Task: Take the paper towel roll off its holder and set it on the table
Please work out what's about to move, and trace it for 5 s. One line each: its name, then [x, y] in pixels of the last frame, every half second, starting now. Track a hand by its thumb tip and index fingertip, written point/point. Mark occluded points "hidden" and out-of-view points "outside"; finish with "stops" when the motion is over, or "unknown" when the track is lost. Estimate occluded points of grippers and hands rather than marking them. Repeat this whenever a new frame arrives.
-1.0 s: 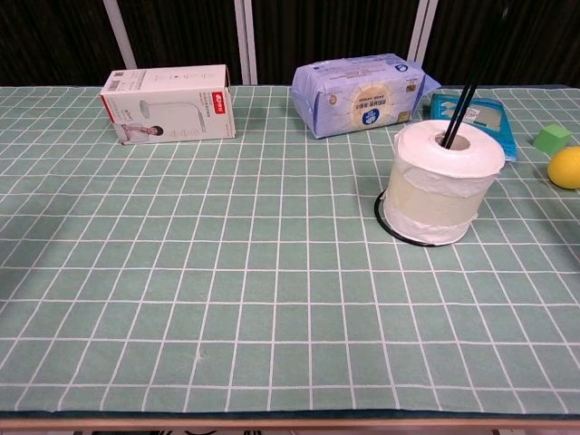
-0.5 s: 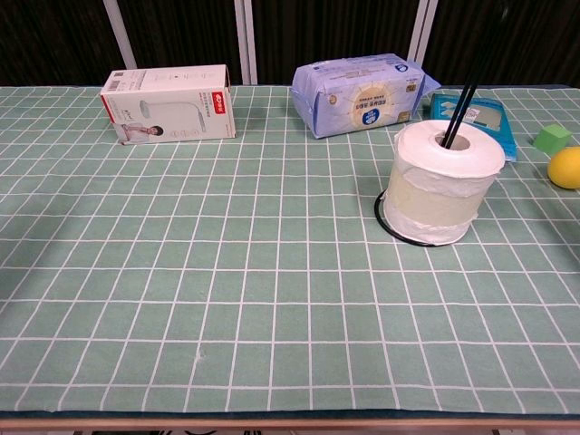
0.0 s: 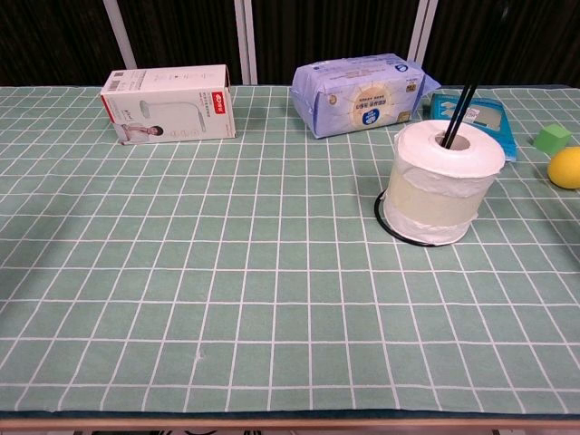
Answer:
white paper towel roll: [440, 181] [440, 181] [440, 181] [440, 181] [440, 181] [436, 179] [439, 163] [456, 94] hidden hidden hidden
black wire paper towel holder: [442, 159] [442, 159] [442, 159] [442, 159] [442, 159] [442, 157] [441, 154] [433, 150] [427, 146] stops
black five-fingered robot hand: outside outside [510, 201]/[529, 176] [476, 211]/[501, 185] [445, 209]/[476, 184] [429, 201]/[460, 174] [430, 179]/[462, 154] [449, 106]/[479, 86] outside outside outside

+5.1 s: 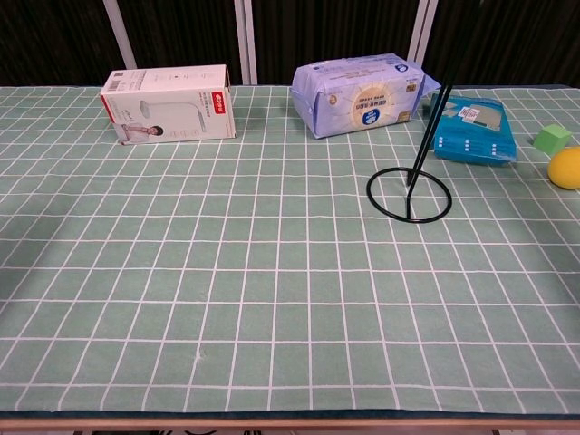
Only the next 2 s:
white paper towel roll: hidden [557, 192] [473, 224] [438, 242] [435, 247]
black five-fingered robot hand: outside [575, 215]/[578, 186] [471, 254]/[502, 216] [446, 275]/[476, 232] [503, 238]/[517, 194]

